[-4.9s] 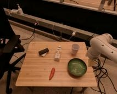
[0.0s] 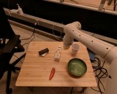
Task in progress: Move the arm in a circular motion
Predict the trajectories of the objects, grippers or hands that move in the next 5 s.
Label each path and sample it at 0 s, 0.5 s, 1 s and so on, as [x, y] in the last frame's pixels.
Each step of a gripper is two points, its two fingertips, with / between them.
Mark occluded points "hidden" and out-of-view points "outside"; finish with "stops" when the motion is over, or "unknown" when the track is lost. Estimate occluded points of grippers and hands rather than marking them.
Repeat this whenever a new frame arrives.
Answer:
robot's right gripper: [65, 53]/[63, 47] [67, 53]/[64, 47] [65, 55]/[63, 48] [64, 52]/[63, 50] [67, 59]/[66, 58] [76, 63]/[76, 62] [80, 64]/[79, 58] [81, 62]/[80, 55] [78, 63]/[78, 57] [82, 55]/[82, 55] [79, 48]/[79, 45]

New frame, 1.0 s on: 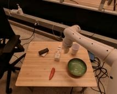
robot's right gripper: [65, 55]/[63, 48] [64, 52]/[63, 50] [67, 59]/[66, 58] [76, 63]/[76, 62] [80, 64]/[79, 58] [81, 62]/[80, 55] [78, 63]/[78, 57] [82, 55]/[82, 55] [79, 48]/[79, 45] [79, 52]/[78, 47] [77, 53]/[75, 48]

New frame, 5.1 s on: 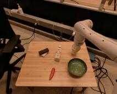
robot's right gripper: [76, 53]/[75, 48] [72, 49]/[72, 49] [65, 48]/[65, 47] [59, 53]/[59, 52] [60, 64]/[58, 60] [59, 61]/[57, 57] [60, 60]/[58, 56] [60, 61]/[60, 60] [71, 66]/[71, 65] [83, 64]/[82, 63] [81, 67]/[78, 61]

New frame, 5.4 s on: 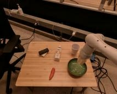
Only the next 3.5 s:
robot's right gripper: [80, 66]/[78, 60] [80, 64]/[79, 61] [79, 52]/[79, 52] [73, 46]/[73, 46] [65, 49]/[63, 45] [67, 49]/[65, 45] [71, 49]/[69, 45] [69, 48]/[68, 46]

